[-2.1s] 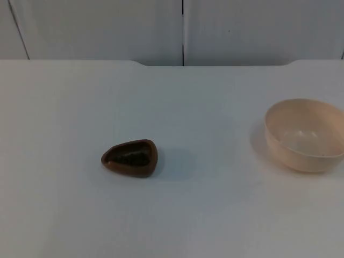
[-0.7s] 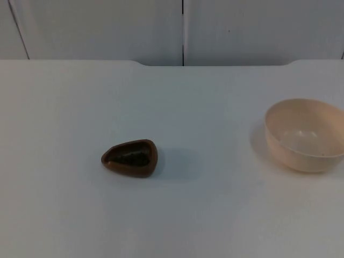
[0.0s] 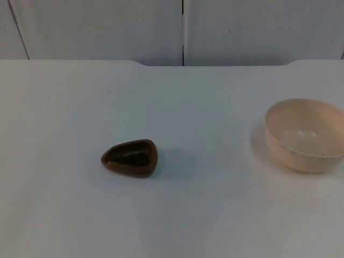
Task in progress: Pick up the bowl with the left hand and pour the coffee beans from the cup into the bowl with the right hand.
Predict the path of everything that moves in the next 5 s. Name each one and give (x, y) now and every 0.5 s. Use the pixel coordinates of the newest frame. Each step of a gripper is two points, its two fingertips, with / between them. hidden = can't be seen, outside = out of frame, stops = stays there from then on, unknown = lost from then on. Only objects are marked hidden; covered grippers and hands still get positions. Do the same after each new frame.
robot's left gripper: outside outside outside outside (218, 21)/(288, 21) (260, 57)/(328, 61) (262, 89)/(326, 86) (242, 117)/(299, 111) (255, 131)/(309, 124) (248, 127)/(299, 120) (235, 144)/(283, 136)

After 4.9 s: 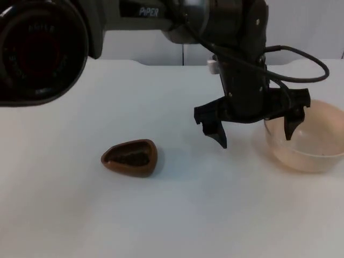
beige bowl: (307, 135) (307, 135) (302, 137) (300, 127) (294, 123) (285, 121) (256, 117) (187, 115) (127, 155) (103, 190) (100, 209)
robot's left gripper: (235, 143)/(283, 136) (234, 140)/(280, 134) (250, 137)/(264, 135) (256, 127)/(257, 127) (252, 114)/(253, 114) (238, 105)/(239, 105) (222, 110)/(223, 110) (138, 109)/(139, 109) (75, 148)/(76, 147) (44, 179)/(45, 179) (39, 204)/(40, 204)

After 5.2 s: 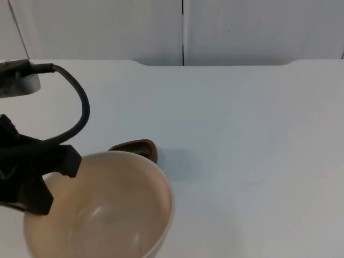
beige bowl: (99, 216) (99, 217) (98, 218) (98, 218) (98, 218) (98, 217) (99, 217) (100, 214) (102, 211) (104, 209) (105, 209)
robot's left gripper: (40, 204)/(41, 204) (39, 206)/(40, 206) (39, 206)/(40, 206) (39, 206)/(40, 206) (39, 206)/(40, 206) (39, 206)/(40, 206) (40, 205)/(41, 205) (41, 204)/(42, 204) (44, 200)/(45, 200) stops
robot's right gripper: outside outside outside outside outside (211, 42)/(262, 44) (156, 87)/(210, 86) (148, 110)/(196, 109) (144, 124)/(189, 125) (138, 143)/(180, 144) (141, 157)/(178, 157)

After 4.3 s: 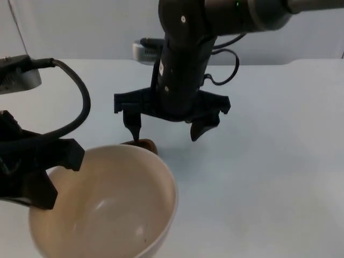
beige bowl: (104, 210) (105, 209) (105, 208) (106, 207) (106, 207) (106, 206) (107, 205) (107, 203) (112, 197) (145, 193) (175, 194)
brown wooden cup: (131, 158) (131, 158) (131, 158) (131, 158) (137, 158) (146, 148) (166, 123) (202, 74) (218, 41) (253, 33) (275, 40)
coffee beans: hidden hidden hidden hidden hidden hidden (153, 146) hidden hidden (256, 37) (266, 47)
robot's left gripper: (44, 199)/(45, 199) (45, 199)/(46, 199) (47, 199)/(48, 199) (48, 199)/(49, 199) (48, 199)/(49, 199) (48, 199)/(49, 199) (48, 197)/(49, 197) (49, 195)/(50, 195) (52, 189)/(53, 189) (82, 183)/(83, 183) (128, 185)/(129, 185)
robot's right gripper: (140, 137)/(183, 137) (140, 156)/(179, 156) (144, 154)/(177, 155) (146, 161)/(173, 161) (153, 160)/(161, 160) (154, 160)/(160, 161) (181, 119)/(187, 119) (219, 74)/(225, 74) (234, 40)/(240, 40) (263, 23)/(269, 22) (293, 32)/(299, 30)

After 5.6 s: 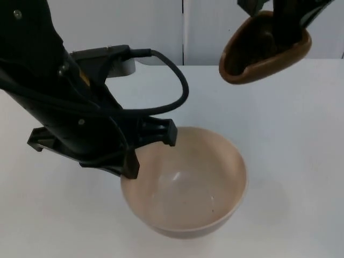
brown wooden cup: (265, 47) (247, 48) (237, 39) (227, 30) (219, 28) (213, 25) (210, 17) (218, 28) (231, 47) (245, 61) (243, 73)
coffee beans: (254, 57) (233, 58) (225, 53) (216, 48) (208, 50) (199, 76) (187, 145) (181, 209) stops
robot's right gripper: (277, 36)/(284, 32) (256, 30)/(263, 24) (245, 24)/(251, 17) outside (231, 5)/outside outside outside outside (233, 21)/(237, 11) (257, 38)/(263, 30) (256, 60)/(263, 55)

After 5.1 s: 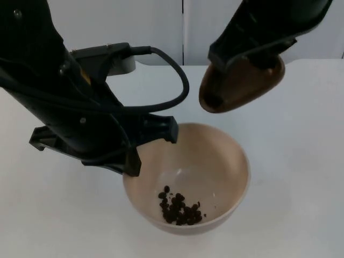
beige bowl: (187, 178) (181, 180) (176, 181) (150, 174) (137, 187) (138, 184) (140, 181) stops
brown wooden cup: (242, 75) (254, 64) (266, 53) (288, 84) (297, 133) (285, 174) (283, 178) stops
coffee beans: (180, 209) (174, 209) (167, 209) (146, 202) (134, 212) (136, 210) (138, 205) stops
robot's left gripper: (134, 170)/(135, 170) (134, 170)/(135, 170) (126, 166)/(127, 166) (90, 164)/(91, 164) (94, 183)/(94, 183) (96, 180)/(96, 180) (98, 176)/(98, 176) (84, 176)/(113, 176) (78, 170)/(121, 170) (71, 96)/(117, 91) (40, 18)/(92, 7)
robot's right gripper: (255, 60)/(261, 55) (262, 62)/(269, 60) (282, 51)/(288, 50) (314, 92)/(320, 92) (315, 132)/(321, 132) (302, 173)/(308, 173) (300, 181)/(305, 181) (285, 179)/(318, 179) (288, 135)/(322, 136) (315, 54)/outside outside

